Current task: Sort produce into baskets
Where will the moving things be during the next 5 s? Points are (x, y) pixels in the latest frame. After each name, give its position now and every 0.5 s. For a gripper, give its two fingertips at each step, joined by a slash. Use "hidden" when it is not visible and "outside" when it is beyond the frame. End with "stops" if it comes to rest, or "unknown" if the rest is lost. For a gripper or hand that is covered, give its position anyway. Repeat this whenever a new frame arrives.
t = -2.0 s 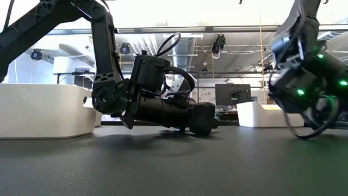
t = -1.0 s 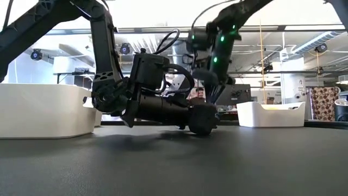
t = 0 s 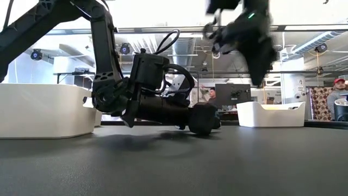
small glossy striped eggplant: hidden hidden hidden hidden hidden hidden (347, 139) (337, 137) stops

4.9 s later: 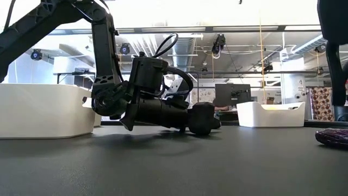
large dark purple eggplant: hidden hidden (299, 102) (202, 110) (193, 121) (190, 122) stops
small glossy striped eggplant: (337, 137) (337, 137) (337, 137) (337, 137) (337, 137) (337, 137) (337, 137) (302, 125) (266, 113) (231, 100) (200, 105)
white plastic basket: (37, 111) (37, 111) (34, 111) (20, 111) stops
left gripper: (217, 124)/(214, 124) (217, 124)/(214, 124) (216, 123)/(213, 123) (188, 94)/(185, 93) (188, 93)/(185, 92) (188, 83)/(186, 82) (189, 84)/(186, 83) (185, 82)/(183, 81) (182, 80)/(180, 79) (179, 78)/(177, 77) (177, 80)/(175, 79)
right gripper: outside outside (284, 107)/(288, 101) (191, 108)/(196, 103) (185, 117)/(193, 115) (218, 93)/(225, 91) (314, 104)/(332, 103) (283, 103)/(297, 103) (253, 103)/(261, 102) (222, 102)/(226, 101) (194, 105)/(197, 103)

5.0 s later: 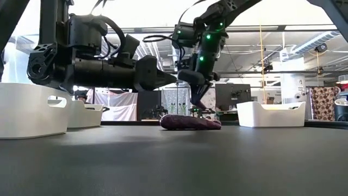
small glossy striped eggplant: (200, 105) (202, 122) hidden hidden hidden hidden hidden hidden hidden hidden hidden
small purple eggplant: hidden hidden hidden hidden hidden hidden hidden hidden (257, 87) (207, 107) (201, 120)
left gripper: (177, 80)/(175, 79) (177, 80)/(175, 79) (177, 80)/(175, 79) (181, 75)/(179, 73) (184, 73)/(182, 72) (184, 73)/(182, 72) (184, 73)/(182, 72) (184, 74)/(182, 73) (184, 74)/(182, 73) stops
right gripper: (194, 105)/(197, 103) (199, 119)/(202, 117) (239, 103)/(244, 101) outside outside outside outside outside (261, 87)/(265, 84) (206, 110)/(210, 108) (196, 120)/(201, 120)

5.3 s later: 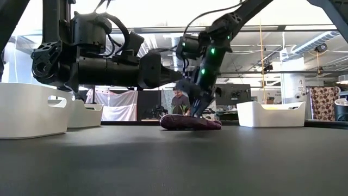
large dark purple eggplant: (190, 122) (190, 122) (190, 122) (190, 122) (192, 123) (195, 123) (138, 89) (91, 79) hidden hidden hidden
left gripper: (183, 77)/(181, 76) (182, 82)/(180, 81) (183, 91)/(179, 90) (186, 100)/(178, 99) (187, 114)/(181, 112) (189, 130)/(185, 125) (134, 92)/(130, 87) (89, 82)/(89, 78) (76, 102)/(68, 99) (91, 103)/(74, 101) (121, 89)/(104, 89)
right gripper: (191, 119)/(196, 119) (227, 98)/(230, 97) (229, 111)/(230, 108) (223, 132)/(222, 127) (220, 136)/(219, 131) (219, 137)/(217, 131) (212, 136)/(210, 131) (202, 135)/(200, 131) (196, 136)/(194, 131) (195, 137)/(193, 132) (203, 135)/(201, 131)

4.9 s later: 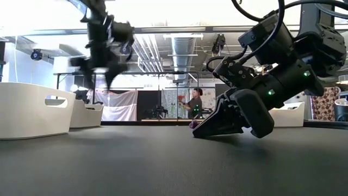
left gripper: (108, 89)/(90, 88) (171, 86)/(157, 90) (183, 103)/(168, 105) (194, 121)/(180, 121) (203, 122)/(190, 121) (215, 114)/(201, 113) (220, 122)/(208, 120) (220, 128)/(209, 125) (215, 105)/(207, 104) (175, 95)/(169, 94) (112, 103)/(109, 102)
right gripper: (195, 137)/(192, 132) (238, 128)/(236, 124) (246, 112)/(244, 109) (254, 96)/(251, 93) (257, 90)/(255, 88) stops

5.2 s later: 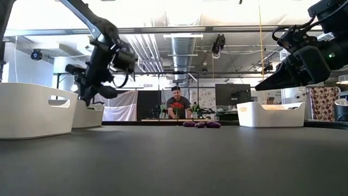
small glossy striped eggplant: (201, 125) (201, 125) (201, 125) (201, 125) (201, 125) (201, 125) (201, 125) (201, 125) (200, 125) (194, 125) (194, 125)
left gripper: (88, 106)/(84, 105) (91, 105)/(84, 103) (128, 93)/(118, 92) (190, 93)/(178, 93) (204, 119)/(191, 117) (207, 121)/(194, 118) (208, 123)/(196, 120) (207, 129)/(198, 127) (214, 124)/(205, 123) (220, 118)/(210, 118) (224, 121)/(213, 122)

